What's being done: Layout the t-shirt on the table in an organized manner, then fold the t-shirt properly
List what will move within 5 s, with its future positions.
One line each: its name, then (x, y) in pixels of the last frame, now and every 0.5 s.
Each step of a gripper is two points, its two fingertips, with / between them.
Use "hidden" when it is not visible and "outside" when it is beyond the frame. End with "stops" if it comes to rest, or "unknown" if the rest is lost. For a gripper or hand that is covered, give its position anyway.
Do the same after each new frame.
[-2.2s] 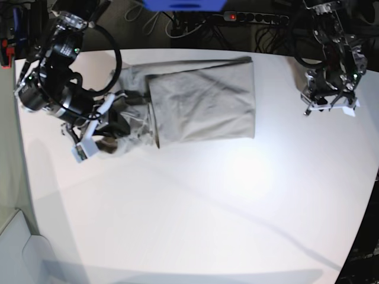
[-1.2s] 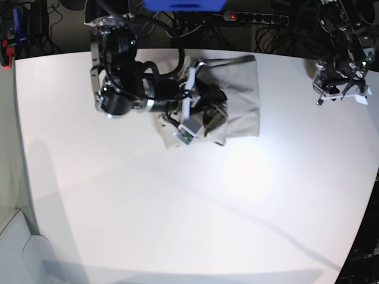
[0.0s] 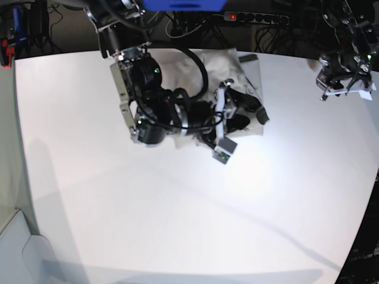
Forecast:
grey t-shirt: (214, 96) (214, 96) (214, 96) (214, 96) (214, 96) (216, 100) (219, 107) (221, 109) (222, 108) (222, 108) (226, 108)
robot's left gripper: (328, 80)/(322, 89) (342, 76)/(336, 85) (346, 70)/(340, 78) (347, 70)/(341, 78) (347, 70)/(341, 78) (348, 73)/(342, 82) (347, 73)/(341, 82) (346, 72)/(340, 80) (345, 72)/(339, 80) (342, 79)/(336, 88) (334, 81)/(328, 89)
robot's right gripper: (257, 105)/(247, 119) (237, 118)/(229, 129) (227, 141)/(218, 154) (250, 119)/(240, 135) (248, 118)/(238, 132) (245, 132)/(243, 133) (246, 146)/(245, 147) (246, 142)/(245, 143) (250, 147)/(238, 162) (176, 143)/(175, 144) (191, 130)/(191, 130)

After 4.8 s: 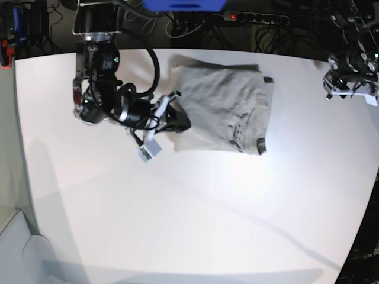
grey t-shirt: (222, 108) (232, 108) (232, 108) (232, 108) (232, 108) (232, 110) (233, 111) (230, 115) (203, 123) (178, 131) (153, 140)
robot's left gripper: (336, 84)/(329, 92) (333, 76)/(327, 84) (328, 91)/(322, 99) (294, 120)/(280, 131) (299, 117)/(272, 134) (286, 116)/(257, 128) (268, 121)/(261, 123) (261, 134)/(256, 134) (223, 172)/(219, 168) (152, 173)/(152, 168) (140, 179)/(140, 165)
robot's right gripper: (188, 127)/(187, 127) (212, 127)/(212, 127) (196, 141)/(196, 141) (181, 127)/(180, 128) (163, 128)/(163, 128) (163, 128)/(162, 128) (153, 130)/(152, 131) (96, 145)/(95, 145) (71, 136)/(70, 137) (54, 122)/(54, 122) (44, 116)/(44, 116)

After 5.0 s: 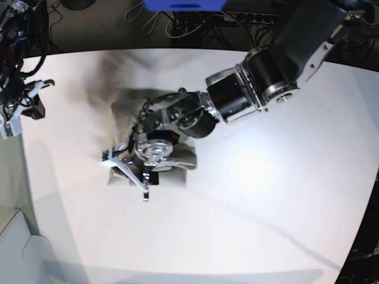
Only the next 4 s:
robot's left gripper: (140, 179)/(140, 165) (147, 197)/(145, 175) (245, 197)/(229, 187) (323, 126)/(323, 126) (361, 68)/(361, 68) (362, 69)/(362, 69) (307, 51)/(307, 51) (273, 16)/(273, 16) (261, 9)/(261, 9)
robot's right gripper: (44, 116)/(44, 116) (47, 117)/(47, 117) (49, 113)/(49, 113) (119, 124)/(118, 125) (137, 125)/(136, 125) (126, 119)/(126, 119) (94, 83)/(94, 84) (78, 22)/(78, 23) (94, 7)/(94, 7)

